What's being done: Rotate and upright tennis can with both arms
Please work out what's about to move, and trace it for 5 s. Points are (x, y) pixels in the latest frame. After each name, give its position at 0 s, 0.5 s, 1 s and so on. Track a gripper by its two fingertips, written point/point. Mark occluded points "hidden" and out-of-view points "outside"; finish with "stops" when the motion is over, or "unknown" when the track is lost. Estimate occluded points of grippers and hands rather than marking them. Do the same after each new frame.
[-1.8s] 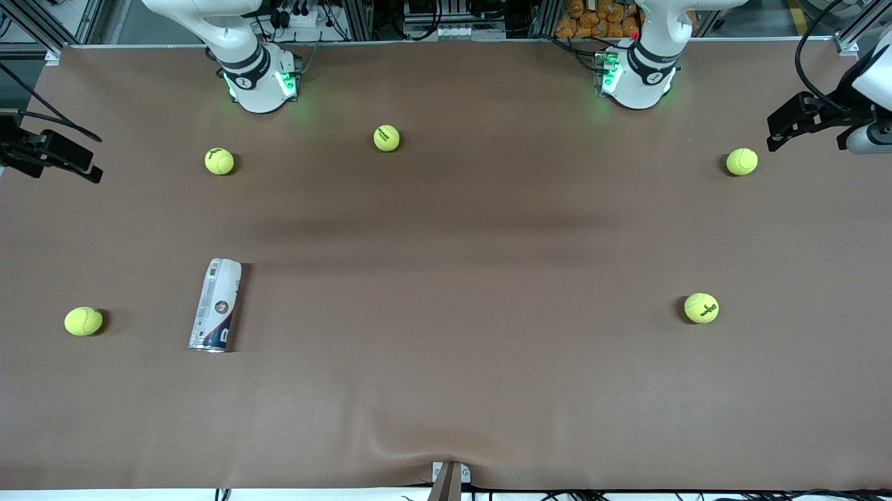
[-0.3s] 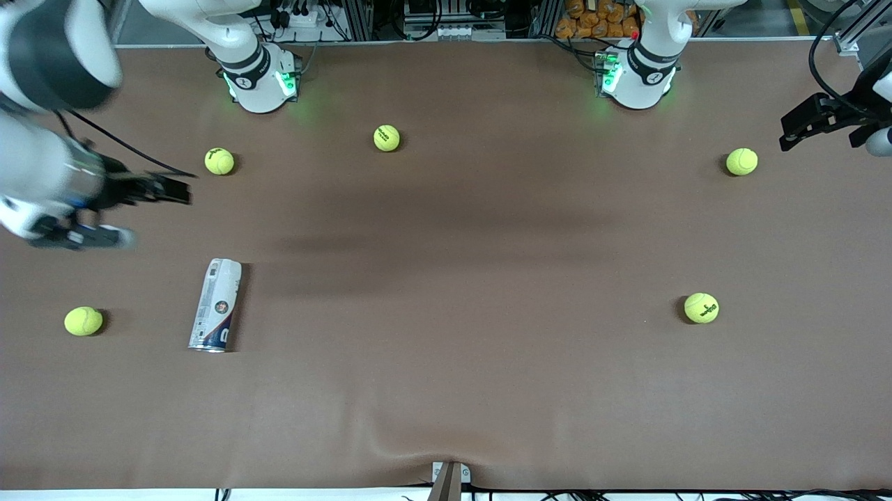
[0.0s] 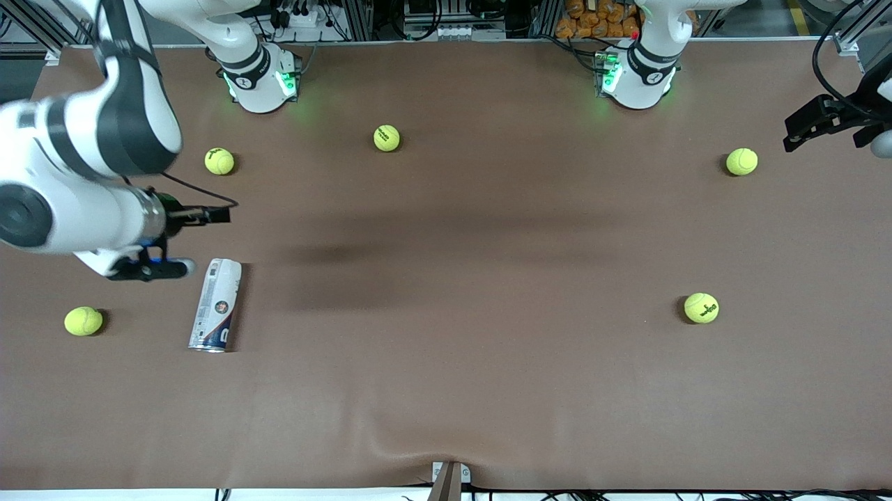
white and blue tennis ball can: (216, 305) (216, 305) (216, 305) (217, 305) (219, 306) (253, 302) (299, 297) (345, 292) (409, 269) (435, 269) (443, 279)
robot's left gripper: (788, 147)/(853, 142) (793, 147)/(858, 142) (796, 147)/(861, 141) (796, 147)/(861, 142) (797, 144)/(863, 139) (786, 153)/(850, 149) (781, 153)/(844, 150) (775, 151)/(836, 149) (733, 158)/(786, 161) (686, 191)/(731, 197) (664, 217)/(703, 223)
robot's right gripper: (178, 217)/(225, 215) (199, 260)/(238, 261) (193, 296)/(231, 294) (196, 306)/(233, 302) (201, 301)/(237, 297) (208, 301)/(233, 298) (228, 316)/(253, 305) (310, 298)/(329, 273) (398, 288)/(404, 261) (436, 283)/(434, 260) (437, 292)/(435, 262)

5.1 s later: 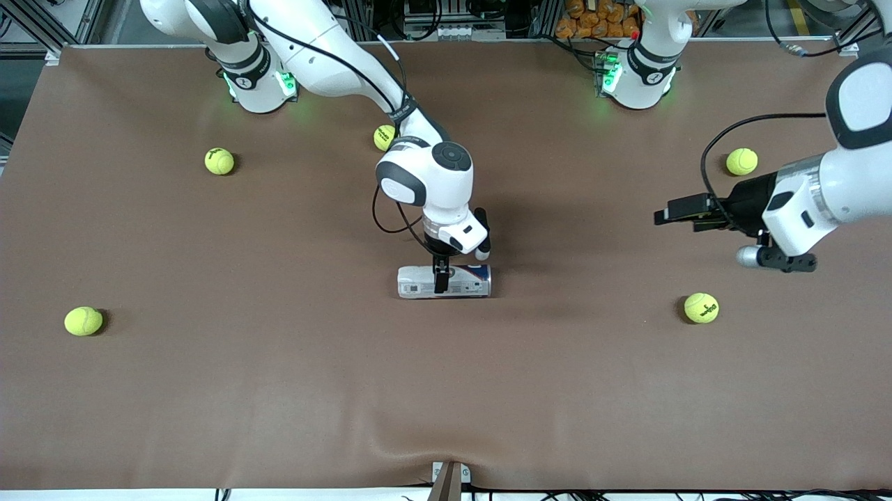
robot's left gripper: (657, 220)/(693, 225) (620, 245)/(646, 246) (589, 256)/(607, 251) (559, 265)/(569, 259) (542, 266)/(546, 265) (525, 267)/(525, 271) (509, 265)/(508, 271) (499, 270)/(498, 275) (490, 270)/(489, 274) (481, 272)/(481, 275) (478, 280)/(478, 280)
robot's right gripper: (439, 292)/(437, 262) (438, 286)/(442, 255) (353, 283)/(384, 252) (227, 269)/(275, 245) (118, 250)/(170, 237) (62, 206)/(116, 201) (54, 187)/(108, 185) (30, 166)/(86, 167) (26, 159)/(81, 163) (20, 165)/(76, 170) (16, 172)/(72, 176)

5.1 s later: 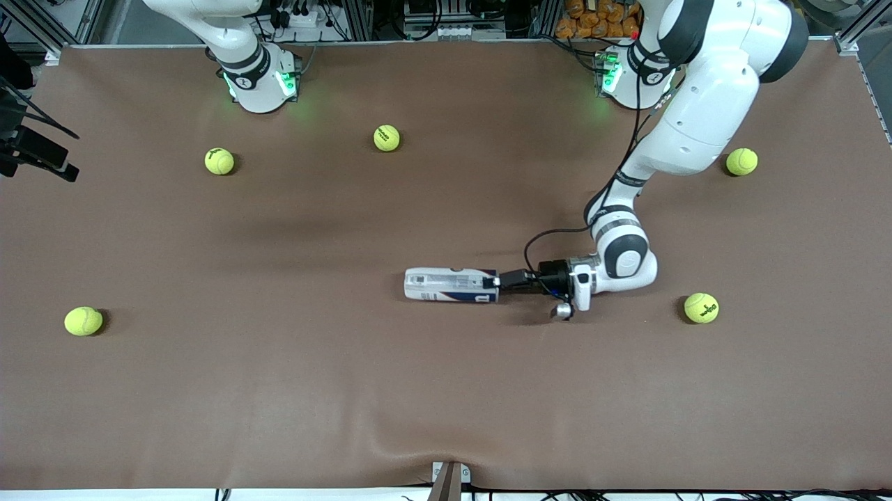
white and blue tennis ball can: (452, 285) (463, 292) (455, 287) (463, 265) (469, 239) (471, 226) stops
robot's left gripper: (482, 284)/(482, 285) (499, 293)/(499, 293) (491, 289)/(492, 289) (481, 267)/(482, 267) (467, 238)/(468, 238) (466, 218)/(468, 217) (460, 227)/(468, 223) (448, 231)/(481, 212) (534, 214)/(574, 185) (651, 206)/(704, 184) (689, 182)/(750, 175)

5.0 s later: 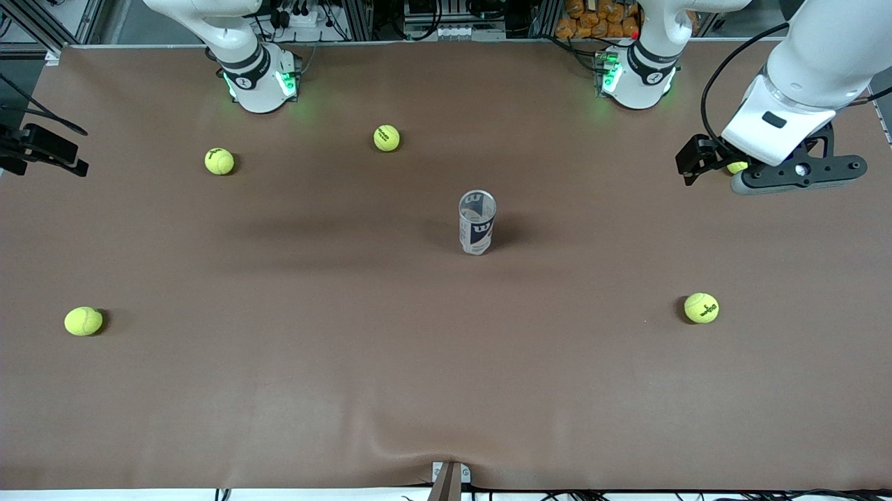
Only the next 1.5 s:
robot's left gripper: (689, 181)/(750, 175) (694, 182)/(756, 176) (746, 185)/(811, 177) (760, 164)/(822, 159)

